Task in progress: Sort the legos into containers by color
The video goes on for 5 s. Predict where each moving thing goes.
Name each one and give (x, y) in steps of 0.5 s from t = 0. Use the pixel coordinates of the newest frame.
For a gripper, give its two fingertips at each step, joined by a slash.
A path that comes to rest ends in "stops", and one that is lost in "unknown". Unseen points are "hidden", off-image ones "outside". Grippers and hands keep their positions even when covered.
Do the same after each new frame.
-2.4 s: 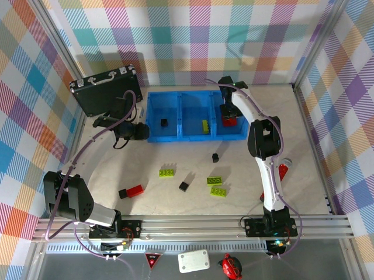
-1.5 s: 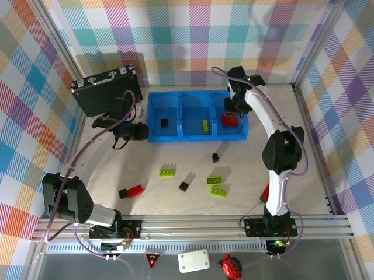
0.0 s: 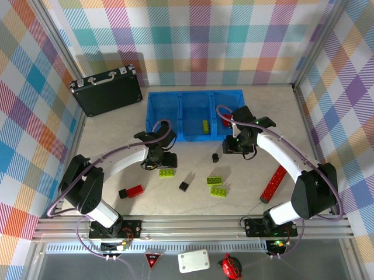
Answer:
lime green lego brick: (167, 173) (167, 173) (168, 170) (171, 161) (174, 153) hidden hidden hidden (196, 133) stops
robot's left gripper: (155, 166)/(172, 165) (158, 172)/(173, 171) (160, 173)/(173, 172) (161, 172)/(174, 171) (173, 153)/(185, 152) (188, 136)/(200, 135) (196, 123)/(207, 123) (191, 128)/(202, 128) stops
robot's right gripper: (226, 151)/(234, 151) (226, 153)/(235, 153) (226, 153)/(235, 153) (227, 153)/(235, 153) (230, 154)/(238, 154) (233, 157)/(242, 157) stops

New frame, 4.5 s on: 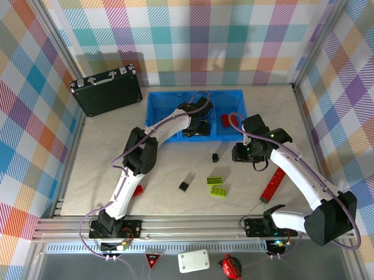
small black lego brick: (216, 157) (216, 157) (216, 157) (216, 157) (216, 157) hidden (216, 157) (214, 156) (198, 147) (175, 140) (166, 136)
robot's left gripper: (189, 133)/(202, 133) (189, 131)/(203, 131) (181, 122)/(196, 122) (143, 130)/(158, 128) (125, 141)/(140, 139) stops
robot's right gripper: (235, 157)/(245, 157) (236, 158)/(245, 158) (231, 161)/(239, 161) (218, 169)/(227, 169) (215, 169)/(225, 168) (212, 158)/(221, 158) (212, 158)/(220, 158) (213, 157)/(218, 156) (199, 147)/(204, 147) (174, 140)/(179, 139) (161, 133)/(166, 133)

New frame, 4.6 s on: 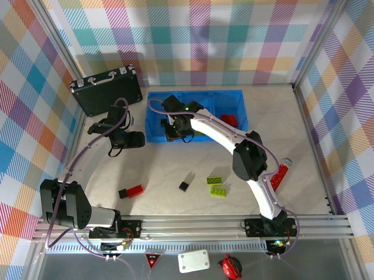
small black lego brick: (170, 138) (164, 136) (159, 134) stops
robot's left gripper: (125, 143)/(140, 142) (125, 143)/(140, 142) (126, 143)/(141, 142) (126, 143)/(141, 142) (129, 145)/(143, 144) (124, 154)/(138, 150) (121, 179)/(136, 170) (125, 189)/(139, 178) (126, 194)/(144, 184) (128, 195)/(146, 187) (132, 191)/(150, 184)
robot's right gripper: (170, 138)/(174, 137) (160, 133)/(165, 132) (154, 129)/(159, 129) (151, 129)/(158, 129) (150, 126)/(158, 125) (162, 129)/(170, 129) (178, 140)/(186, 139) (183, 144)/(191, 144) (184, 146)/(192, 146) stops

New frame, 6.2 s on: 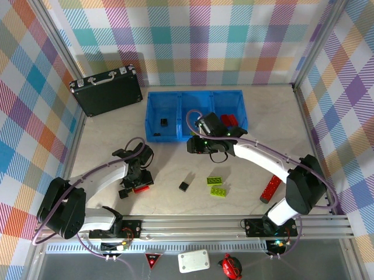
red lego brick: (141, 188) (157, 168) (173, 149) (189, 129) (191, 125) (196, 124) (204, 124) (214, 124) (222, 123) stops
robot's left gripper: (134, 189)/(148, 185) (146, 169)/(159, 164) (167, 147)/(176, 139) (186, 133)/(193, 123) (188, 128)/(194, 118) (191, 130)/(197, 120) (190, 131)/(198, 119) (174, 137)/(185, 127) (147, 149)/(161, 142) (144, 161)/(159, 156) (152, 165)/(167, 161)
robot's right gripper: (189, 148)/(197, 148) (199, 152)/(207, 152) (196, 150)/(204, 149) (184, 140)/(191, 137) (186, 132)/(192, 130) (191, 126)/(197, 125) (194, 125)/(198, 124) (217, 121)/(222, 121) (221, 121)/(225, 121) stops

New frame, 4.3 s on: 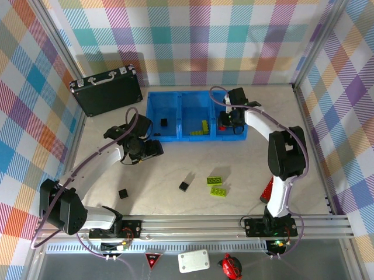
square black lego brick: (183, 187) (183, 187) (183, 187) (183, 187) (183, 187) (183, 187) (184, 183) (182, 172) (173, 147) (166, 135) (162, 131)
robot's left gripper: (143, 158)/(158, 153) (147, 162)/(162, 158) (160, 169)/(174, 167) (176, 174)/(189, 176) (179, 180)/(191, 185) (179, 184)/(187, 188) (179, 183)/(185, 186) (179, 169)/(186, 172) (169, 147)/(176, 148) (161, 131)/(168, 131) (158, 131)/(165, 131)
robot's right gripper: (221, 123)/(225, 123) (220, 124)/(226, 124) (222, 117)/(229, 118) (229, 120)/(236, 121) (233, 125)/(241, 125) (234, 128)/(242, 128) (235, 129)/(243, 129) (236, 132)/(244, 133) (238, 138)/(246, 138) (240, 140)/(248, 140) (241, 142)/(249, 143)

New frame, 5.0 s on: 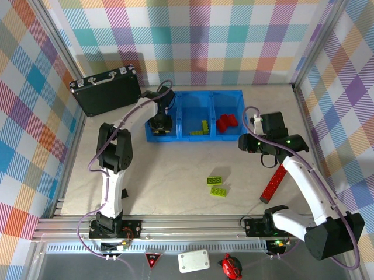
robot's left gripper: (158, 131)/(165, 131) (159, 131)/(166, 130) (160, 129)/(166, 129) (160, 126)/(168, 125) (160, 125)/(169, 124) (157, 116)/(167, 115) (147, 120)/(157, 119) (132, 130)/(143, 131) (133, 135)/(143, 135) stops
robot's right gripper: (241, 142)/(249, 143) (242, 145)/(250, 145) (243, 146)/(251, 147) (243, 147)/(252, 148) (241, 149)/(249, 150) (233, 157)/(241, 158) (217, 171)/(227, 172) (208, 174)/(223, 174) (204, 179)/(220, 178) (206, 179)/(222, 178) (206, 177)/(224, 177)

